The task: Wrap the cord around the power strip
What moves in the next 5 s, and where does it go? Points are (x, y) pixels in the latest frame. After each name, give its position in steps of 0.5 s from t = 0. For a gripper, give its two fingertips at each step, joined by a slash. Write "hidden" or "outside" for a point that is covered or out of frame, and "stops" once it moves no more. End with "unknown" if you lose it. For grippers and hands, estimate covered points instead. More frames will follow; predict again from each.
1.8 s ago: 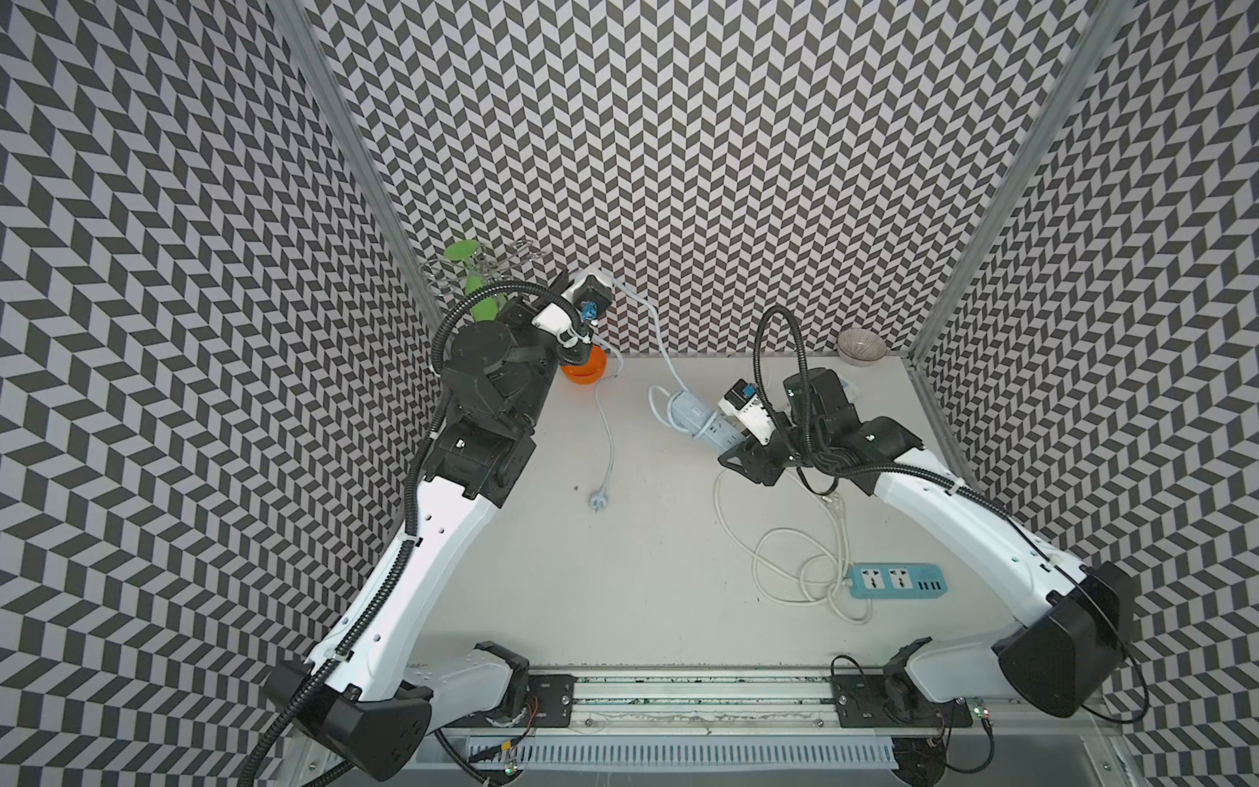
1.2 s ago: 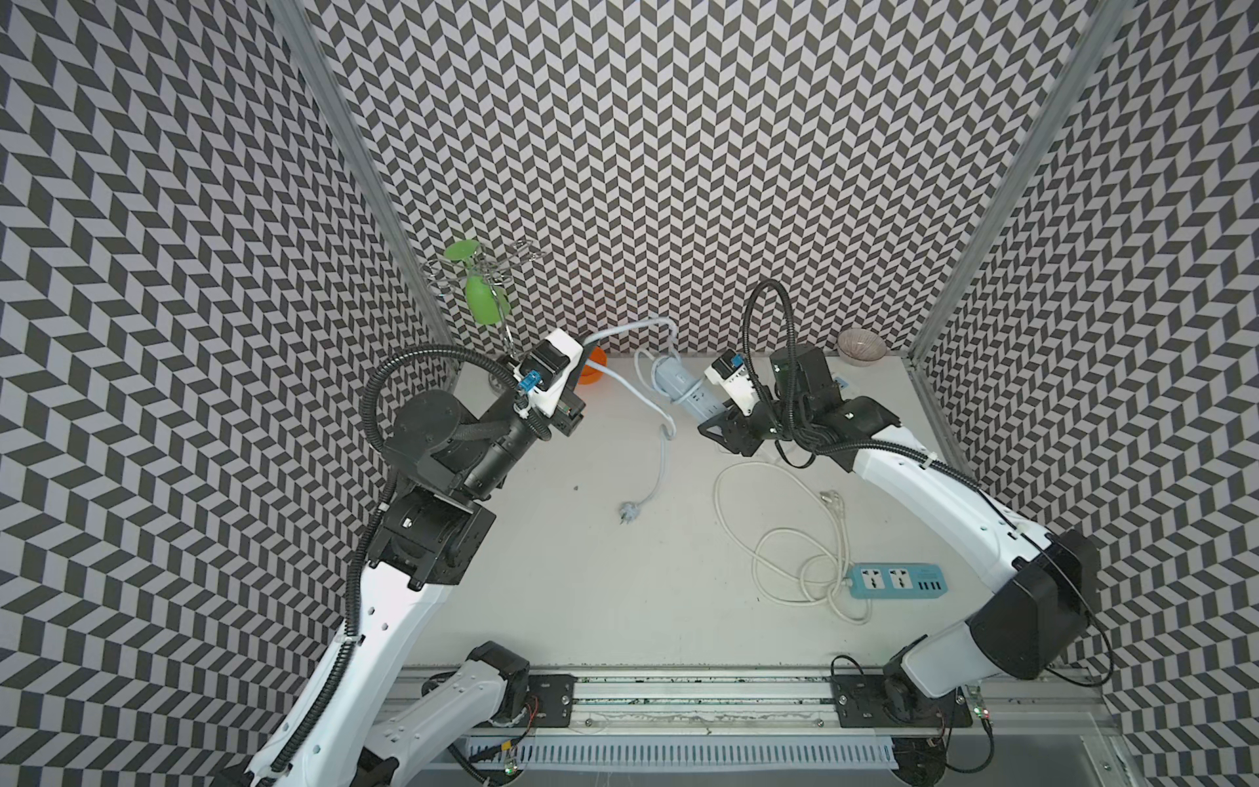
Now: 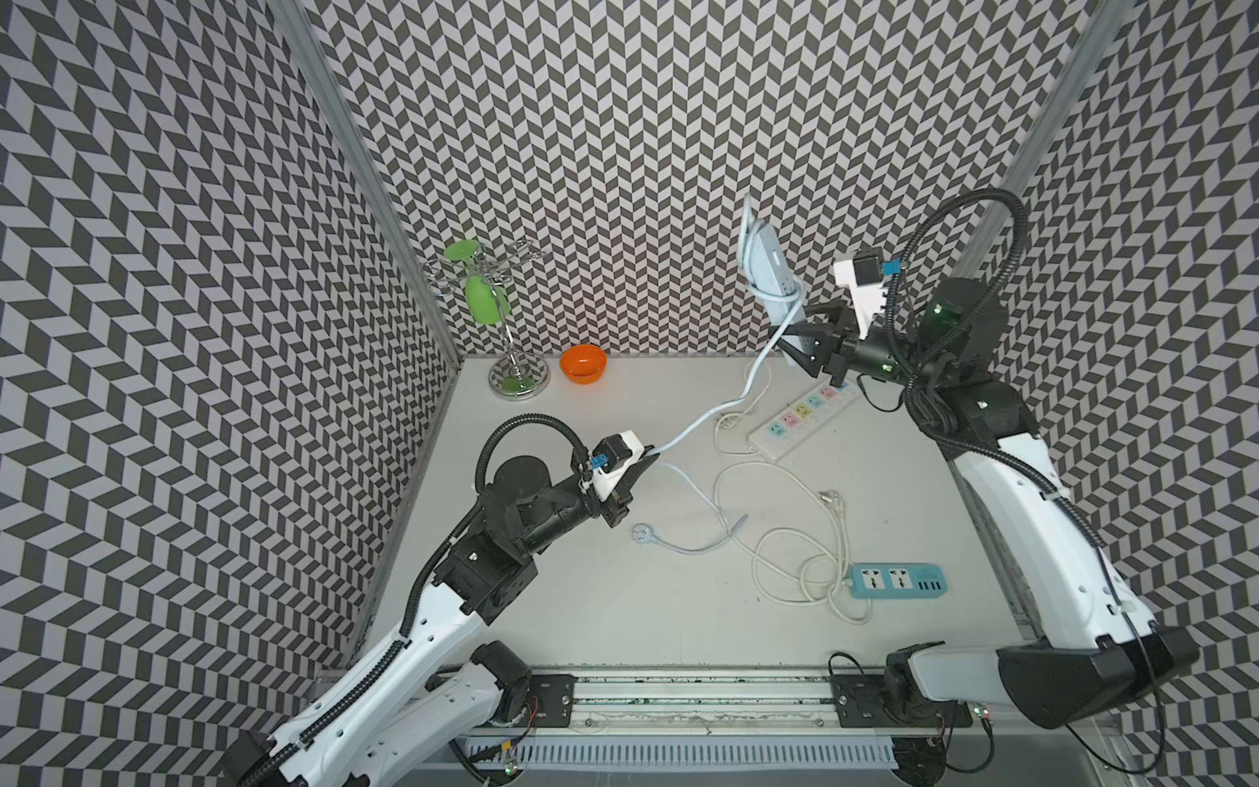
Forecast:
long pale blue power strip: (777, 289) (801, 256) (803, 262) (813, 256) (829, 258) (836, 260) (835, 261) (825, 303) (798, 377) (724, 394) (612, 435)
pale blue power cord: (730, 386) (771, 350) (777, 352) (796, 331) (811, 326) (818, 325) (816, 323) (771, 361) (725, 369) (675, 362) (592, 384)
robot's left gripper: (651, 447)/(656, 453) (673, 449)/(690, 481) (671, 463)/(688, 484) (676, 477)/(697, 500) (702, 457)/(724, 482) (728, 458)/(747, 486) (752, 454)/(757, 462) (656, 401)/(658, 403) (627, 295)/(629, 297) (600, 247)/(603, 248) (560, 231)/(563, 233)
robot's right gripper: (771, 330)/(780, 316) (793, 307)/(803, 291) (795, 317)/(803, 299) (803, 313)/(806, 292) (822, 313)/(820, 287) (823, 315)/(821, 288) (825, 316)/(822, 288) (817, 349)/(816, 319) (801, 423)/(793, 392) (731, 436)/(716, 411) (632, 465)/(626, 446)

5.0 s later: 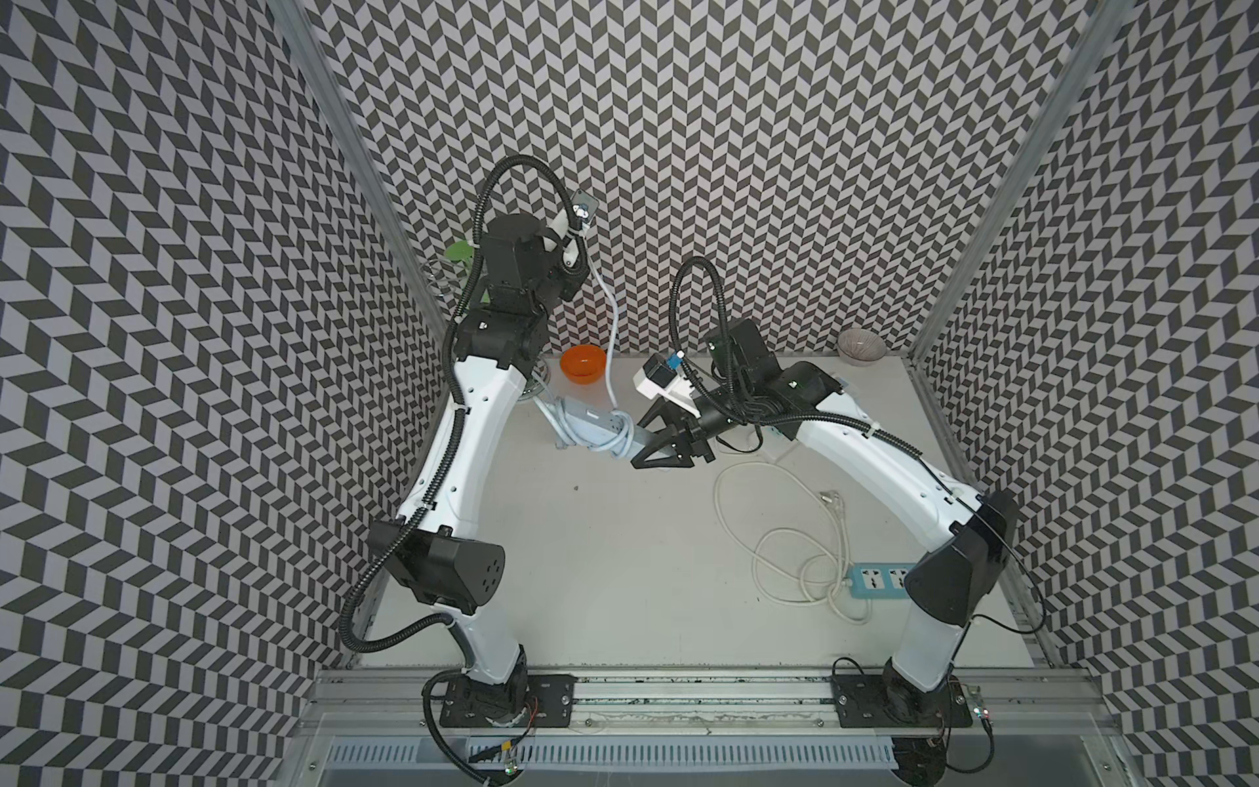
long pale blue power strip: (612, 435) (602, 407) (669, 315) (683, 264) (737, 219) (759, 203) (764, 201) (768, 201) (774, 202) (783, 203) (787, 203)
pale blue power cord: (592, 384) (588, 374) (633, 360) (657, 327) (723, 272) (769, 268) (768, 257) stops
robot's left gripper: (560, 231)/(563, 233) (555, 258)/(558, 261) (618, 324)/(620, 326) (643, 356)/(648, 360) (657, 388)/(665, 397) (684, 417)/(695, 433) (722, 428)/(736, 457) (739, 420)/(752, 447) (707, 442)/(724, 474) (720, 417)/(744, 448) (704, 386)/(728, 412)
robot's right gripper: (632, 465)/(626, 446) (623, 433)/(626, 422) (668, 335)/(671, 332) (684, 288)/(681, 283) (744, 264)/(734, 248) (764, 258)/(753, 242) (768, 259)/(757, 244) (773, 259)/(761, 242) (780, 255)/(769, 239) stops

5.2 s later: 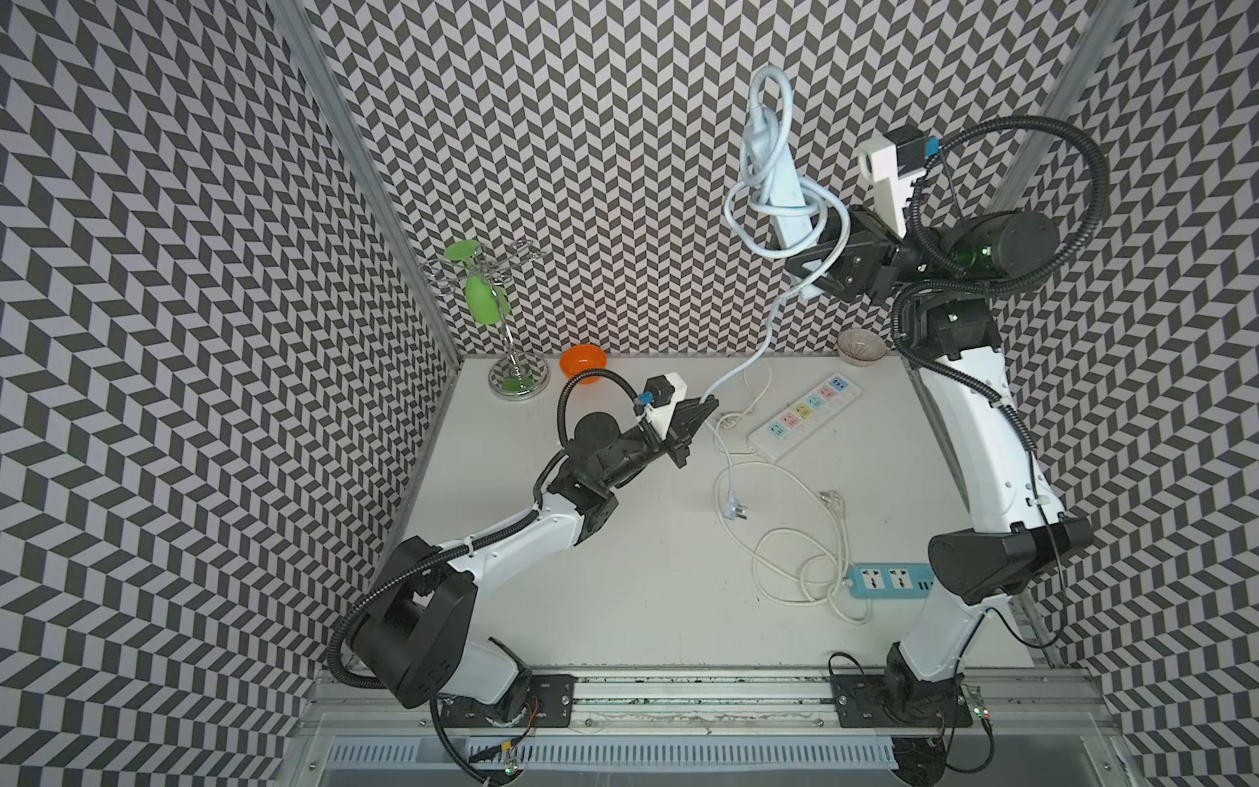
long pale blue power strip: (787, 203) (797, 277) (761, 296) (725, 315) (689, 334) (705, 291) (680, 342) (644, 410) (652, 393) (682, 339) (698, 289)
pale blue power cord: (771, 252) (755, 297) (719, 302) (683, 306) (647, 311) (668, 284) (646, 324) (610, 369) (621, 363) (656, 341) (678, 313)
robot's left gripper: (714, 398)/(714, 399) (643, 353)/(645, 355) (615, 243)/(617, 245) (585, 262)/(588, 264) (559, 261)/(562, 264) (564, 265)/(567, 268) (575, 269)/(578, 272) (565, 260)/(568, 262) (548, 250)/(552, 252) (619, 322)/(622, 324) (655, 390)/(657, 393)
robot's right gripper: (787, 260)/(774, 242) (797, 330)/(783, 305) (751, 430)/(733, 406) (695, 440)/(681, 427) (699, 370)/(685, 358) (713, 336)/(698, 319) (709, 361)/(691, 341) (662, 454)/(648, 449) (643, 419)/(635, 419) (686, 362)/(678, 359) (703, 313)/(695, 305)

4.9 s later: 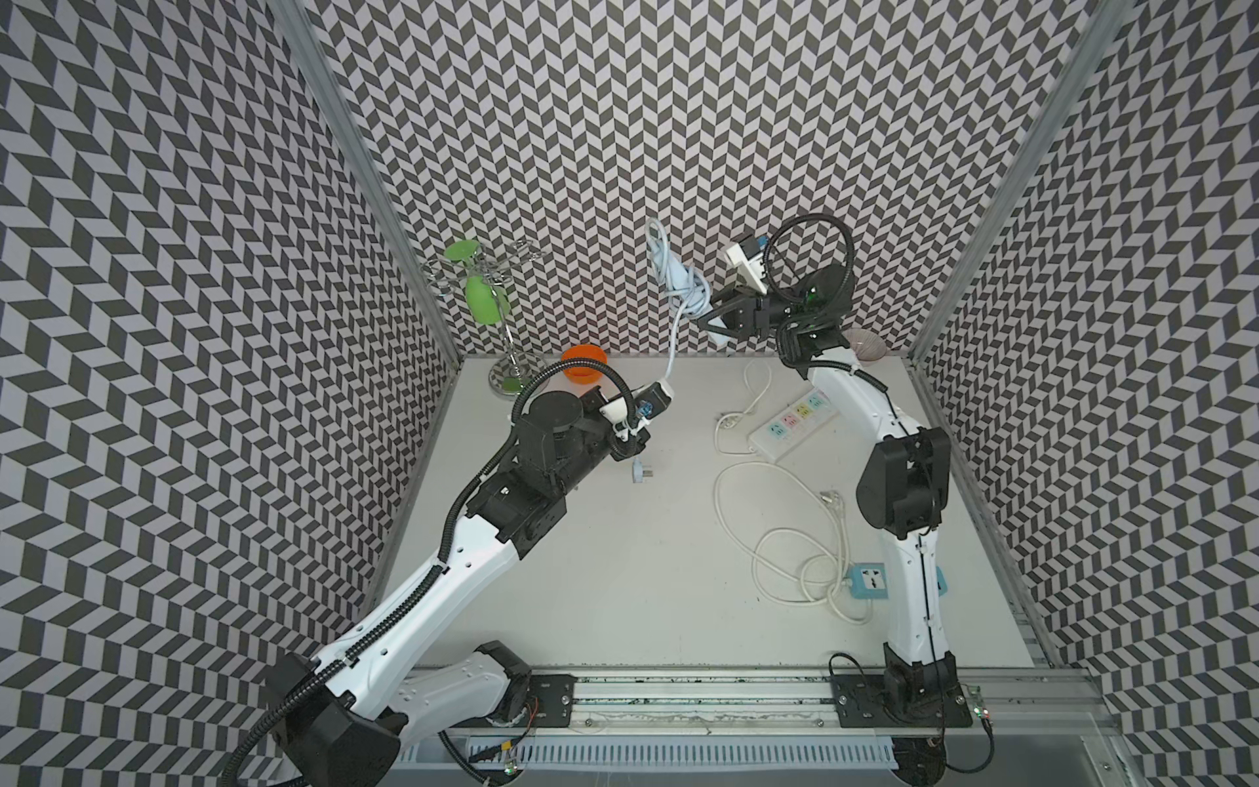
long pale blue power strip: (692, 295) (721, 268) (742, 270) (753, 277) (759, 273) (755, 316) (647, 415) (617, 447) (623, 427) (644, 382) (665, 336)
pale blue power cord: (673, 319) (699, 295) (720, 293) (730, 301) (734, 295) (715, 318) (616, 384) (585, 416) (596, 403) (624, 373) (653, 342)
robot's left gripper: (651, 387)/(653, 390) (669, 387)/(671, 390) (683, 393)/(685, 396) (688, 448)/(691, 455) (686, 447)/(688, 450) (645, 344)/(647, 346) (605, 264)/(607, 266) (561, 280)/(563, 282) (583, 265)/(586, 267) (611, 300)/(614, 302) (645, 330)/(648, 332)
robot's right gripper: (699, 320)/(692, 313) (727, 292)/(721, 280) (748, 306)/(750, 285) (752, 323)/(757, 298) (758, 319)/(761, 293) (767, 351)/(763, 320) (674, 450)/(667, 418) (644, 482)/(646, 455) (627, 471)/(632, 450) (666, 396)/(673, 386) (677, 349)/(679, 344)

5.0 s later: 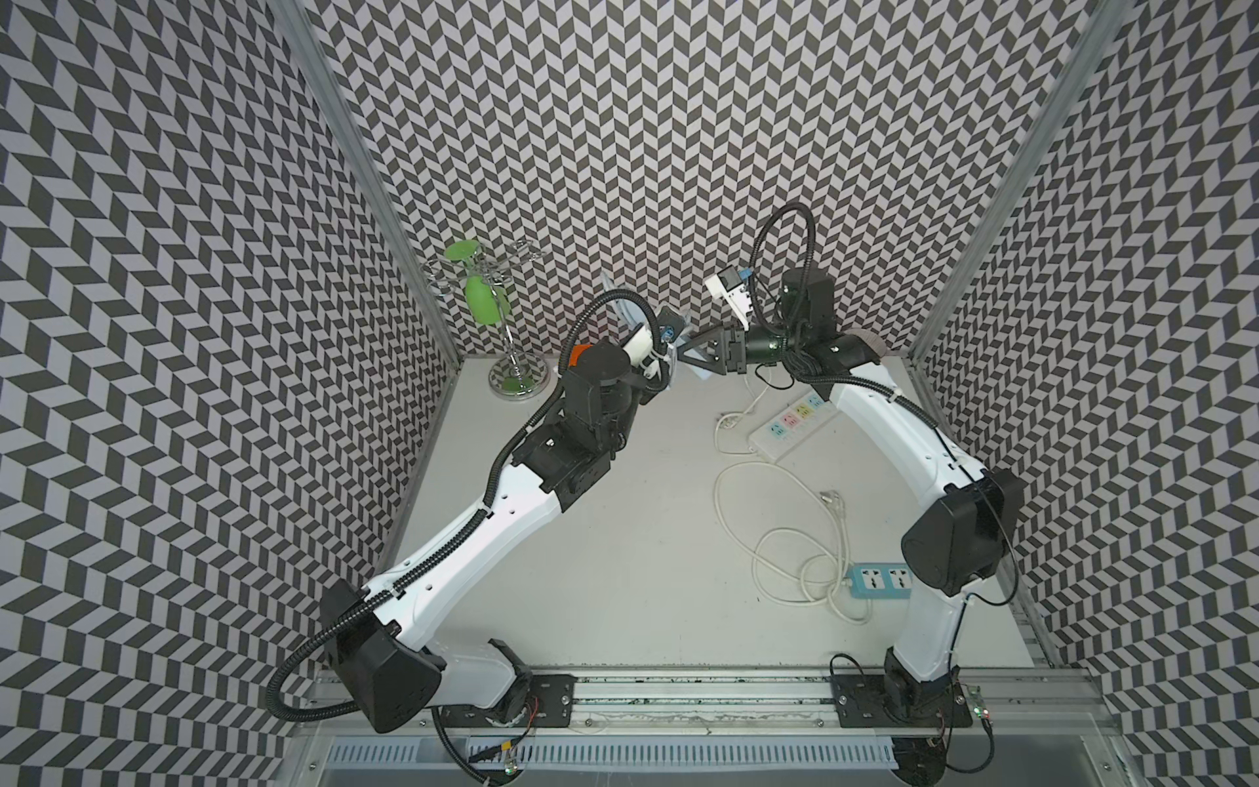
long pale blue power strip: (665, 336) (726, 292) (748, 324) (753, 362) (726, 366) (708, 368) (710, 371) (722, 384) (727, 386) (730, 374) (774, 298)
pale blue power cord: (653, 342) (709, 302) (721, 327) (724, 362) (700, 354) (688, 352) (687, 361) (697, 383) (701, 383) (699, 363) (746, 294)
robot's left gripper: (645, 330)/(648, 332) (661, 369)/(664, 372) (657, 357)/(659, 360) (674, 382)/(676, 387) (675, 338)/(677, 344) (634, 271)/(642, 284) (618, 313)/(626, 325) (636, 388)/(640, 400) (642, 397)/(644, 405) (629, 302)/(633, 311) (624, 302)/(628, 311)
robot's right gripper: (677, 349)/(679, 344) (729, 300)/(728, 289) (757, 351)/(748, 329) (764, 396)/(750, 372) (739, 400)/(725, 381) (718, 401)/(705, 386) (722, 408)/(708, 392) (736, 419)/(718, 398) (741, 418)/(724, 396) (740, 416)/(722, 395) (786, 338)/(768, 310)

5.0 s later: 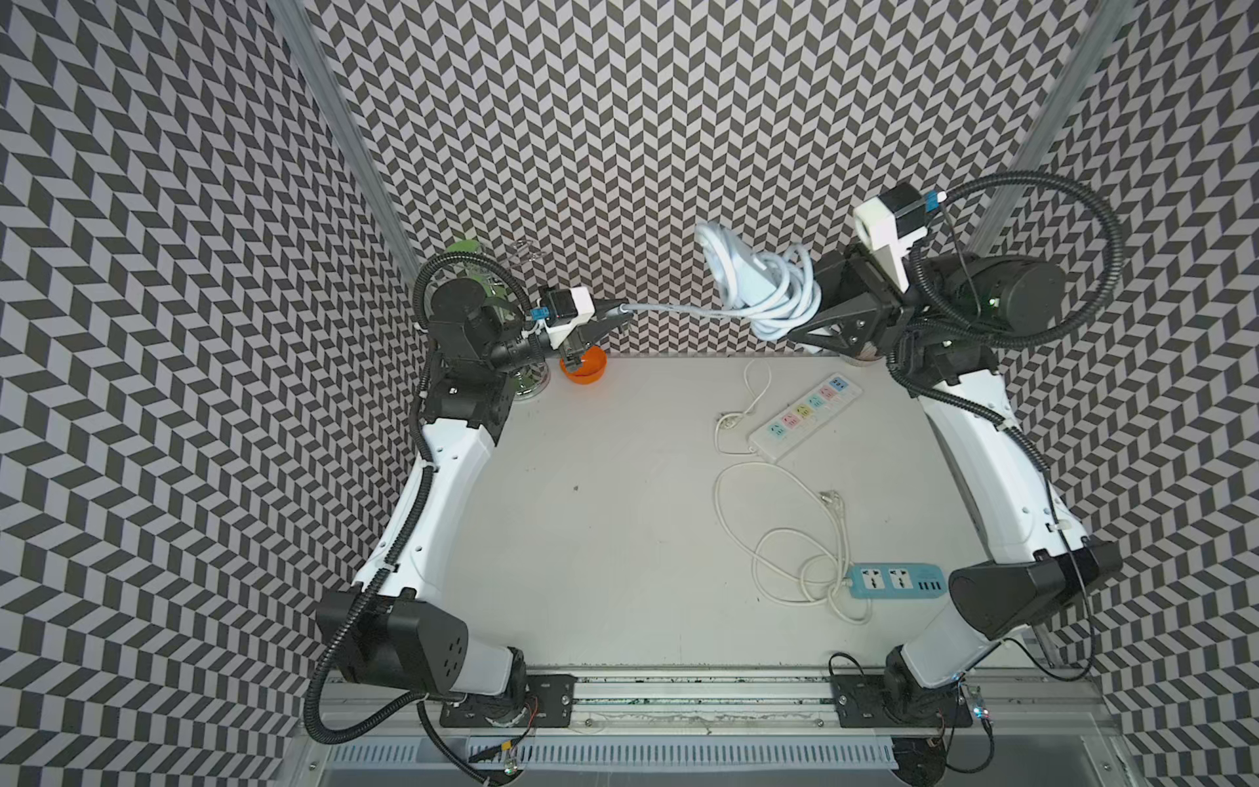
long pale blue power strip: (777, 293) (828, 258) (851, 339) (807, 353) (781, 321) (773, 318) (766, 361) (727, 351) (705, 346) (694, 336) (692, 331)
pale blue power cord: (749, 289) (793, 260) (777, 339) (744, 359) (727, 333) (721, 339) (712, 375) (685, 363) (671, 357) (673, 346) (677, 340)
robot's left gripper: (624, 301)/(628, 311) (637, 305)/(641, 315) (680, 350)/(681, 360) (714, 384)/(713, 394) (724, 414)/(721, 425) (767, 431)/(764, 441) (709, 316)/(711, 327) (675, 254)/(681, 263) (665, 240)/(671, 249) (669, 270)/(673, 278) (668, 351)/(671, 357)
robot's right gripper: (790, 332)/(773, 304) (843, 298)/(837, 263) (876, 383)/(879, 336) (818, 378)/(819, 336) (797, 339)/(804, 300) (789, 334)/(788, 297) (793, 373)/(777, 335) (746, 358)/(731, 332) (720, 341)/(708, 321) (706, 321)/(703, 309) (697, 346)/(698, 341)

